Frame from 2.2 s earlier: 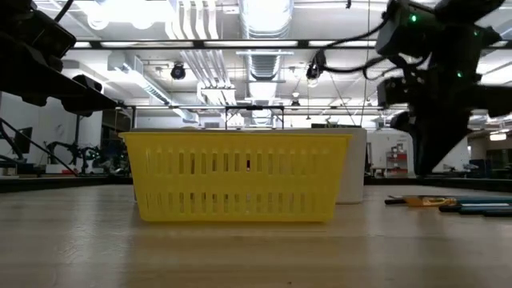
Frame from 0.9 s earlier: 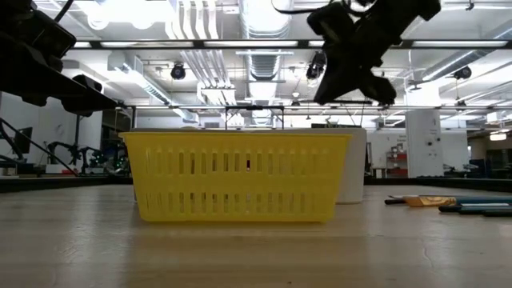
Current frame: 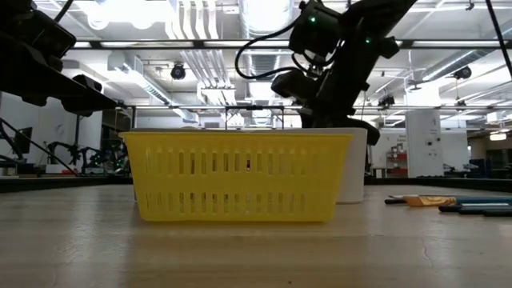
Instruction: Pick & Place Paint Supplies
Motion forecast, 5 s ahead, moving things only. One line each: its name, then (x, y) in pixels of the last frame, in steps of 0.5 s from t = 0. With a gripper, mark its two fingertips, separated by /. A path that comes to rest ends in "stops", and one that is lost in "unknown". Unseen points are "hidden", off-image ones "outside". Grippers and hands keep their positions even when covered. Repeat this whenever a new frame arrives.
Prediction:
thin fine-tipped paintbrush: (432, 198) (432, 198) (432, 198) (432, 198) (432, 198) (432, 198) (432, 198) (431, 198) (429, 195) (432, 179) (428, 142)
robot's right gripper: (300, 158)/(302, 159) (296, 156)/(305, 160) (298, 119)/(303, 123) (358, 91)/(357, 94) (405, 138)/(401, 140) (426, 168)/(420, 169) (434, 189)/(428, 190) (430, 205)/(424, 204) (426, 204)/(425, 204) (428, 197)/(427, 197) (406, 142)/(406, 143)

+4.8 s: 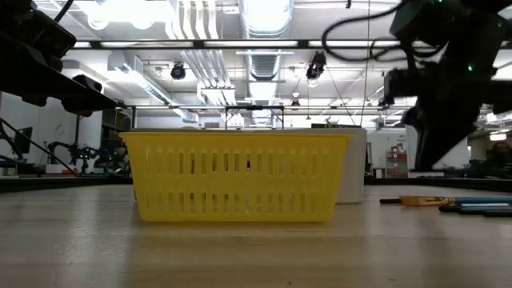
thin fine-tipped paintbrush: (434, 170) (408, 96) (345, 98) hidden hidden hidden hidden hidden hidden hidden hidden
robot's right gripper: (419, 170)/(419, 170) (375, 92)/(375, 93) (328, 95)/(329, 96) (299, 126)/(300, 126) (291, 159)/(292, 160) (289, 166)/(296, 169) (283, 145)/(290, 149) (313, 89)/(316, 93) (378, 87)/(375, 91) (425, 137)/(418, 140) (445, 170)/(434, 171)

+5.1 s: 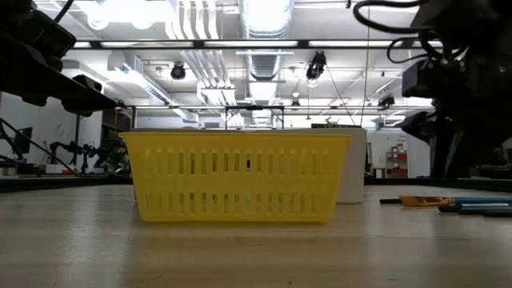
black flat-tipped paintbrush: (434, 201) (434, 201) (431, 200) (431, 200) (434, 200) (432, 200) (426, 193) (419, 154) (378, 91) (342, 91) hidden
robot's right gripper: (447, 177)/(436, 178) (448, 191)/(438, 191) (446, 199)/(436, 199) (432, 175)/(423, 175) (440, 202)/(432, 200) (442, 206)/(434, 204) (436, 204)/(435, 204) (427, 151)/(426, 152) (379, 86)/(379, 87) (330, 95)/(331, 95) (311, 136)/(312, 137)

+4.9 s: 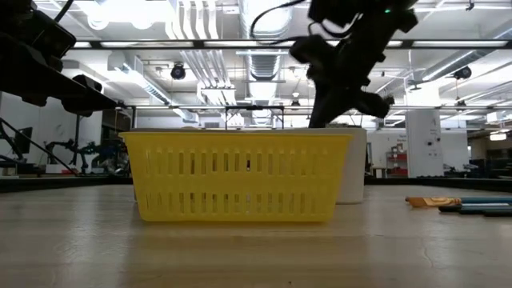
dark round-tipped paintbrush: (458, 199) (458, 199) (458, 199) (458, 199) (458, 199) (458, 199) (458, 199) (458, 199) (456, 199) (450, 199) (442, 167)
robot's right gripper: (312, 127)/(313, 127) (306, 166)/(307, 167) (302, 164)/(309, 166) (301, 109)/(305, 112) (348, 84)/(347, 88) (429, 133)/(422, 136) (464, 171)/(453, 173) (470, 200)/(459, 200) (462, 206)/(454, 205) (454, 204)/(453, 204) (435, 167)/(435, 167)

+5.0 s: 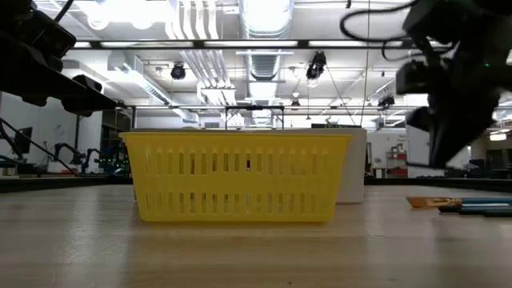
dark round-tipped paintbrush: (442, 167) (387, 99) hidden hidden hidden hidden hidden hidden hidden hidden hidden
robot's right gripper: (435, 167)/(435, 167) (383, 99)/(383, 99) (334, 112)/(334, 112) (311, 143)/(312, 143) (302, 167)/(302, 167) (306, 169)/(307, 169) (306, 169)/(306, 169) (303, 169)/(310, 171) (295, 139)/(300, 142) (315, 86)/(317, 89) (395, 76)/(391, 80)

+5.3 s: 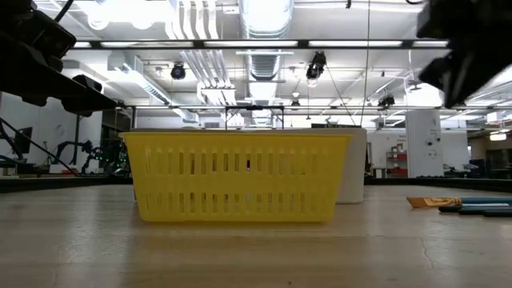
wide blue-handled paintbrush: (475, 202) (475, 202) (475, 202) (475, 202) (469, 201) (464, 174) (432, 105) (376, 93) (345, 104) hidden hidden
robot's right gripper: (457, 102)/(449, 106) (501, 153)/(488, 155) (506, 188)/(492, 188) (509, 209)/(496, 207) (504, 208)/(502, 208) (493, 177)/(490, 177) (429, 105)/(429, 107) (364, 89)/(365, 90) (340, 106)/(341, 107) (325, 127)/(327, 128) (310, 154)/(311, 155)

